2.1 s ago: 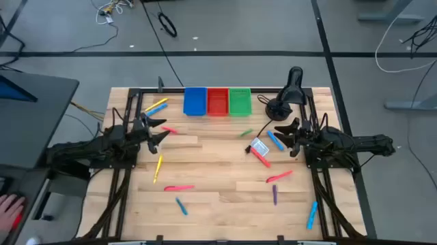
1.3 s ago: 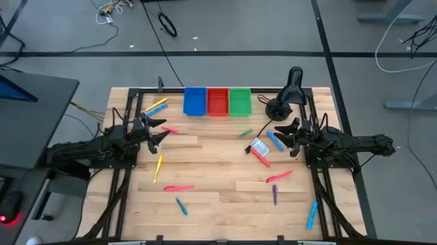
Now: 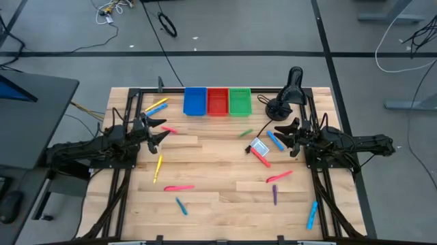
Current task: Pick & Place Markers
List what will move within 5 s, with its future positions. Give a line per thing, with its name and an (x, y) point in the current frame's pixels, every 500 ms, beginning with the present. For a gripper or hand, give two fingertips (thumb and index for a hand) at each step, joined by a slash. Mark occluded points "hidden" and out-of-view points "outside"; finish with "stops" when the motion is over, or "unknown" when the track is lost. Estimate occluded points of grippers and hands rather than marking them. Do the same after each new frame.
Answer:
robot's left gripper: (167, 120)/(171, 131) (167, 120)/(171, 131) (167, 121)/(171, 131) (166, 119)/(170, 130) (166, 119)/(170, 130) (160, 113)/(165, 124) (158, 109)/(162, 120) (171, 112)/(175, 124) (184, 119)/(186, 134) (189, 137)/(186, 153) (190, 158)/(182, 173)

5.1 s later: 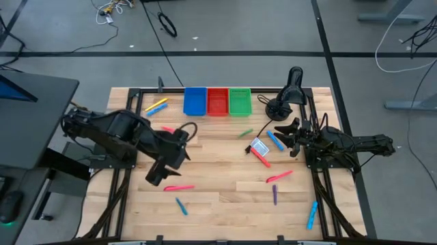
robot's left gripper: (189, 161)/(180, 176) (186, 175)/(174, 187) (177, 179)/(164, 191) (175, 182)/(162, 192) (177, 185)/(165, 195) (181, 191)/(169, 200) (183, 196)/(173, 205) (185, 201)/(175, 210) (187, 200)/(177, 208) (184, 203)/(181, 206) (183, 204)/(182, 205)

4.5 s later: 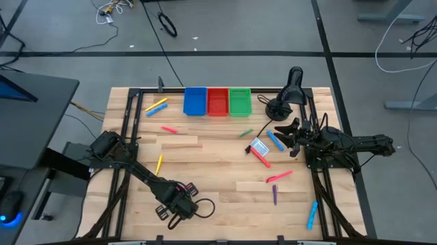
teal marker: hidden hidden hidden (184, 188) (183, 177) (182, 166) (182, 154) (186, 134) (190, 117) (192, 108) (193, 100)
robot's left gripper: (184, 203)/(181, 206) (183, 204)/(182, 205) (183, 198)/(182, 199) (182, 186)/(181, 188) (178, 174)/(179, 176) (172, 170)/(173, 172) (175, 158)/(176, 160) (184, 133)/(185, 134) (192, 115)/(193, 115) (195, 102)/(196, 102) (192, 100)/(193, 100)

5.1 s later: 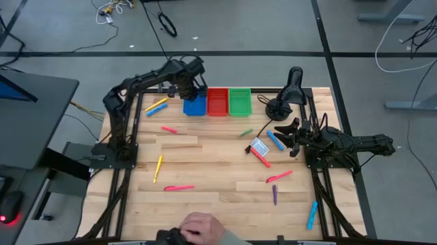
human hand: (182, 231)/(180, 229) (185, 219)/(183, 216) (186, 218)/(184, 216) (187, 217)/(184, 215) (186, 221)/(184, 219) (185, 235)/(184, 231) outside outside outside outside outside
robot's left gripper: (192, 100)/(193, 100) (191, 102)/(192, 102) (190, 103)/(194, 103) (189, 103)/(194, 103) (191, 103)/(196, 103) (194, 100)/(199, 101) (197, 111)/(202, 112) (196, 119)/(199, 123) (195, 122)/(195, 128) (194, 127)/(190, 132) (188, 121)/(185, 126)

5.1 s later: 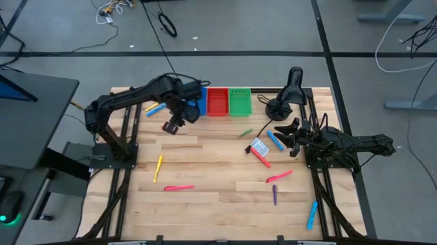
robot's left gripper: (187, 119)/(184, 124) (178, 116)/(175, 121) (172, 117)/(169, 122) (168, 113)/(164, 120) (167, 112)/(163, 119) (168, 118)/(165, 125) (168, 123)/(165, 130) (169, 125)/(167, 132) (170, 127)/(167, 133) stops

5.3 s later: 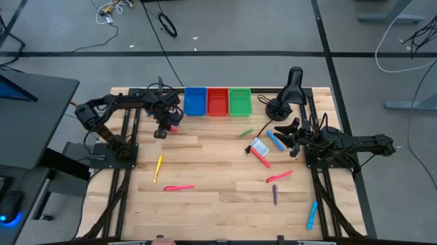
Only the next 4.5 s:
short pink marker: (170, 128) (174, 122) (176, 115) (175, 111) (175, 109) (175, 107) (181, 100) (186, 93) (189, 90) (191, 94)
human hand: outside outside outside outside outside outside outside (163, 234)/(168, 231) (170, 226)/(174, 223) (181, 219)/(185, 216)
robot's left gripper: (170, 129)/(170, 130) (172, 123)/(172, 124) (176, 116)/(177, 116) (175, 111)/(176, 111) (170, 113)/(171, 113) (173, 108)/(175, 108) (184, 99)/(186, 99) (185, 94)/(187, 95) (189, 88)/(190, 88) (190, 96)/(192, 96)

